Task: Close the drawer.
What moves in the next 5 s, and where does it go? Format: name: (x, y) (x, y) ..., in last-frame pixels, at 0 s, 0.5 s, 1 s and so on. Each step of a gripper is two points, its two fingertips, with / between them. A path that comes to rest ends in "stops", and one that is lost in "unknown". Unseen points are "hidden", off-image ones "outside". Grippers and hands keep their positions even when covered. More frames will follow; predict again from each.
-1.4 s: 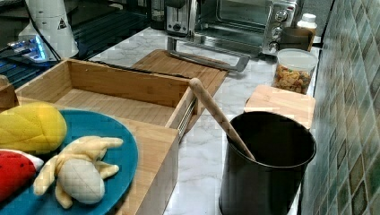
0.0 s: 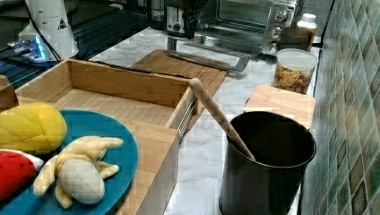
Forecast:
wooden drawer with black handle: (110, 101) (110, 101) (110, 101) (110, 101) (110, 101) (110, 101) (109, 103) (106, 105) (77, 140) hidden hidden
black robot gripper: (188, 38)/(191, 37) (183, 45)/(186, 45) (177, 52)/(180, 52) (172, 60)/(175, 59) (164, 66)/(167, 65) (156, 71)/(159, 70) (148, 75)/(152, 74) (140, 79)/(144, 78) (122, 99)/(126, 98) (111, 113)/(115, 111) (106, 120)/(111, 118)

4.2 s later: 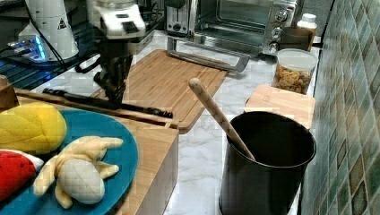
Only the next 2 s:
black robot gripper: (113, 109)/(118, 107) (109, 116)/(113, 114) (106, 120)/(111, 118) stops

